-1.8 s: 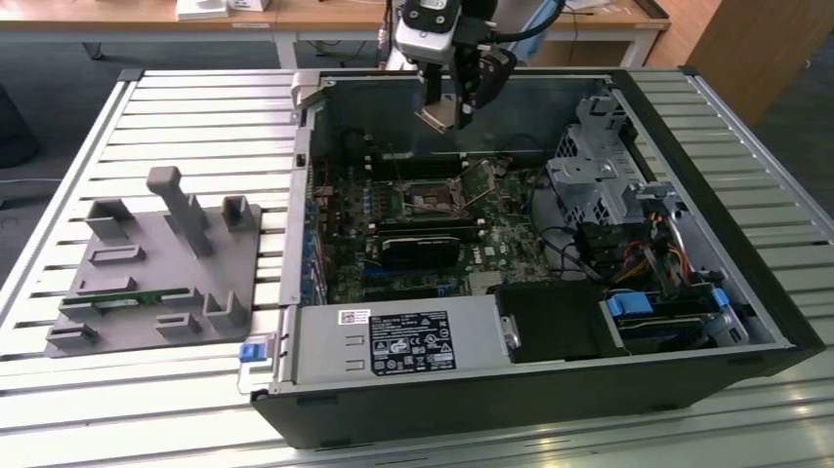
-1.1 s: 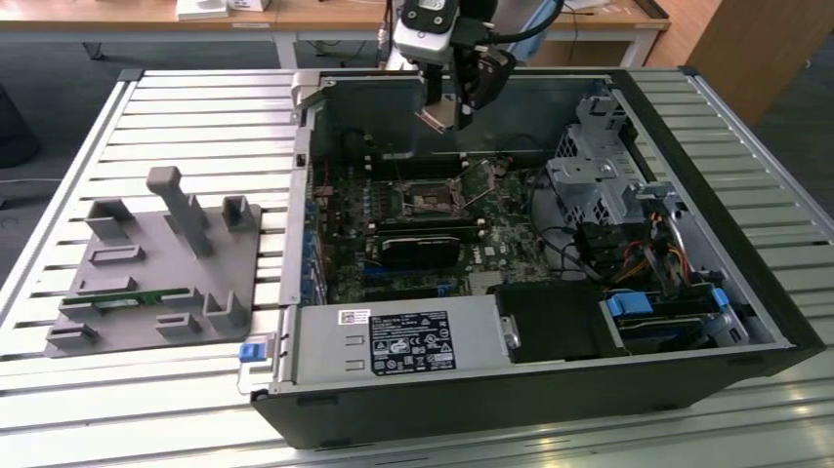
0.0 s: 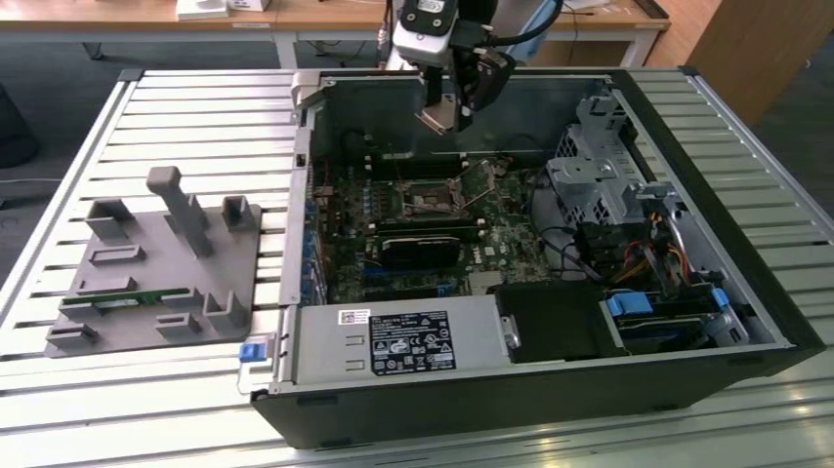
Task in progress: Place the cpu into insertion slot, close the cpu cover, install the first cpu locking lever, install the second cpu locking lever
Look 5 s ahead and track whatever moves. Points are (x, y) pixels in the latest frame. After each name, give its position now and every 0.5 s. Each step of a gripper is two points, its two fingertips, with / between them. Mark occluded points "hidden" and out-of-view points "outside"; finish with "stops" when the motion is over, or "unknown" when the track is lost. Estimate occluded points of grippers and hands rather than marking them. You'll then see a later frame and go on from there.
silver square CPU: (440, 114) (440, 114) (440, 115) (440, 116) (440, 118) (440, 123) (439, 129) (437, 135) (437, 141) (436, 146) (435, 152)
gripper: (460, 135)/(434, 115) (460, 135)/(434, 115) (460, 136)/(434, 116) (459, 137)/(434, 117) (459, 138)/(434, 118) (458, 143)/(433, 123) (456, 149)/(434, 128) (455, 155)/(436, 133) (454, 161)/(437, 138) (452, 167)/(438, 143) (450, 172)/(438, 148)

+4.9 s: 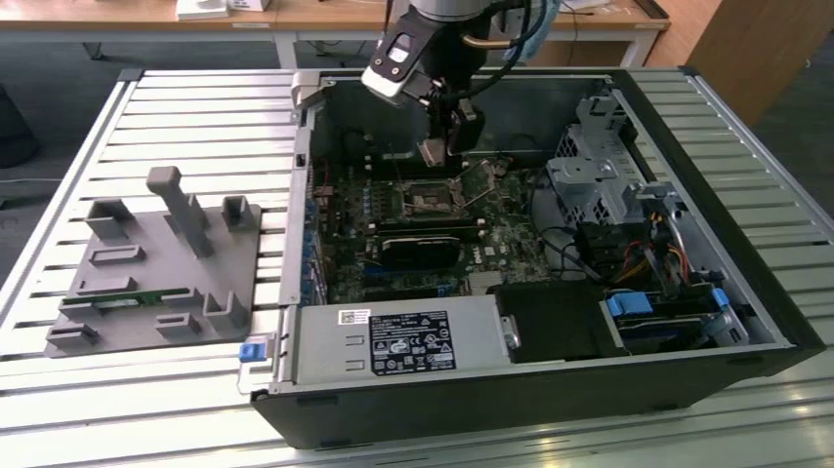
silver square CPU: (435, 151) (434, 156) (434, 160) (434, 162) (433, 164) (432, 165) (431, 166) (431, 169) (429, 172) (428, 176) (427, 180)
gripper: (451, 171)/(438, 147) (449, 176)/(438, 152) (449, 181)/(438, 157) (448, 184)/(438, 160) (446, 186)/(438, 162) (444, 186)/(437, 162) (443, 189)/(437, 166) (441, 189)/(436, 166) (440, 193)/(435, 170) (439, 196)/(435, 173) (438, 199)/(434, 177)

